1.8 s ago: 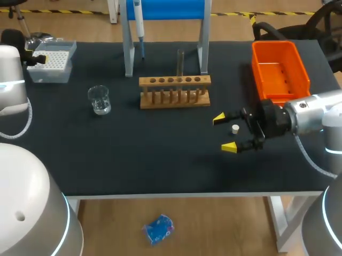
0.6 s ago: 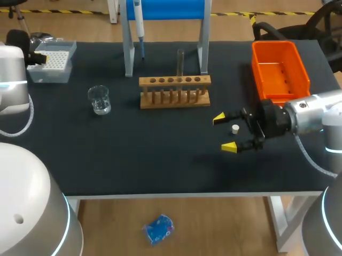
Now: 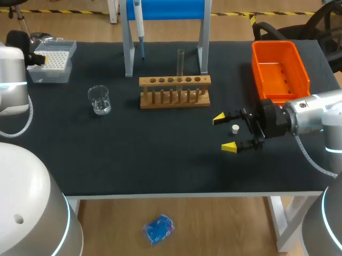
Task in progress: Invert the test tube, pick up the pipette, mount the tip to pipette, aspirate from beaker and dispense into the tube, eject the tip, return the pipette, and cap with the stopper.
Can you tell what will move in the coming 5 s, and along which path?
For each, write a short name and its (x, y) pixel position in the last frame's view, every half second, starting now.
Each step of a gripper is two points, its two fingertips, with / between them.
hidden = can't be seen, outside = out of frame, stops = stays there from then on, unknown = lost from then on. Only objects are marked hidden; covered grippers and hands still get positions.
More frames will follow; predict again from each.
blue pipette tip: hidden hidden hidden hidden (43, 58) (42, 55) (58, 58) (84, 66) (111, 74) (123, 79) (142, 88)
robot's left gripper: (42, 57)/(47, 58) (43, 57)/(46, 58) (43, 57)/(45, 58) (43, 57)/(44, 57) (41, 52)/(43, 52) (38, 46)/(40, 47) (42, 40)/(43, 41) (70, 41)/(71, 42) (108, 62)/(109, 63) (125, 70)/(126, 71) (139, 77)/(140, 79)
robot's right gripper: (219, 147)/(211, 124) (219, 147)/(211, 124) (219, 147)/(211, 124) (219, 147)/(211, 124) (219, 147)/(211, 124) (219, 147)/(211, 124) (219, 147)/(211, 124) (219, 147)/(211, 124) (219, 147)/(211, 124) (219, 147)/(211, 124) (213, 143)/(205, 121)

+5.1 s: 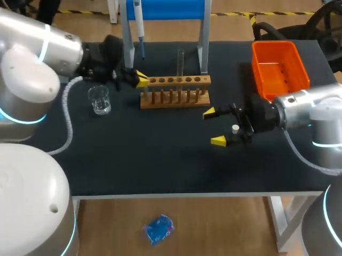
blue pipette tip: (146, 90) (159, 95) (172, 101) (182, 106) (182, 106) (182, 106) (182, 107) (182, 107) (186, 113) (211, 117) (219, 118)
robot's left gripper: (146, 80)/(147, 81) (167, 87)/(168, 89) (171, 92)/(172, 93) (184, 97)/(185, 99) (185, 96)/(185, 98) (184, 97)/(184, 99) (183, 98)/(184, 100) (183, 97)/(185, 99) (166, 61)/(178, 80) (149, 51)/(166, 71) (149, 51)/(165, 71)
robot's right gripper: (210, 141)/(202, 119) (199, 133)/(192, 112) (198, 129)/(192, 108) (187, 118)/(181, 98) (179, 116)/(174, 100) (175, 113)/(173, 104) (175, 112)/(174, 106) (175, 109)/(174, 107) (179, 114)/(179, 113) (204, 119)/(204, 118) (212, 120)/(212, 119)

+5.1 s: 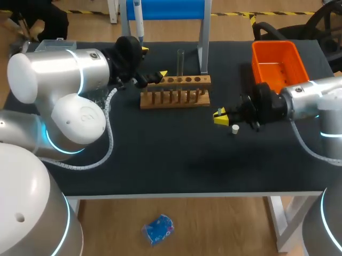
blue pipette tip: (219, 118) (237, 121) (250, 121) (257, 122) stops
robot's left gripper: (149, 51)/(165, 71) (140, 44)/(158, 62) (126, 26)/(147, 40) (126, 18)/(150, 24) (130, 17)/(155, 22) (128, 17)/(152, 21) (130, 15)/(145, 17) (133, 13)/(143, 15) (133, 12)/(142, 14) stops
robot's right gripper: (212, 120)/(212, 119) (230, 122)/(230, 120) (249, 123)/(248, 121) stops

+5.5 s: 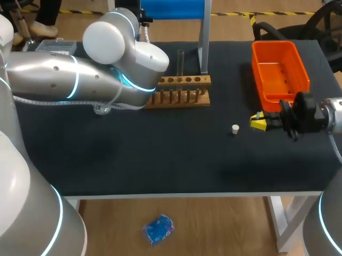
white and blue pipette: (139, 18) hidden hidden (161, 12) (175, 26) (172, 31) (167, 31) (181, 42) (192, 49) (195, 48) (197, 48)
robot's left gripper: (133, 9)/(140, 10) outside outside outside (177, 15)/(183, 19) (171, 16)/(175, 21) (171, 18)/(172, 24) (186, 31)/(186, 37) (197, 39)/(198, 45) (201, 39)/(202, 45) (202, 39)/(203, 44)

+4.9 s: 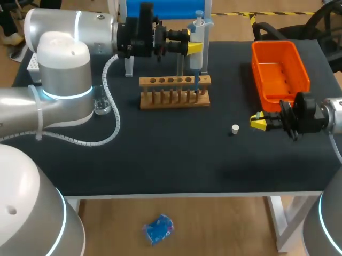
blue pipette tip: (257, 122) (231, 118) (212, 114) (203, 111) (196, 107) (194, 103) (195, 102) stops
robot's right gripper: (249, 123)/(249, 121) (228, 121)/(228, 119) (199, 115)/(198, 113) (195, 114)/(195, 112) (188, 107)/(188, 106) (187, 103)/(186, 101) (187, 100)/(187, 98) stops

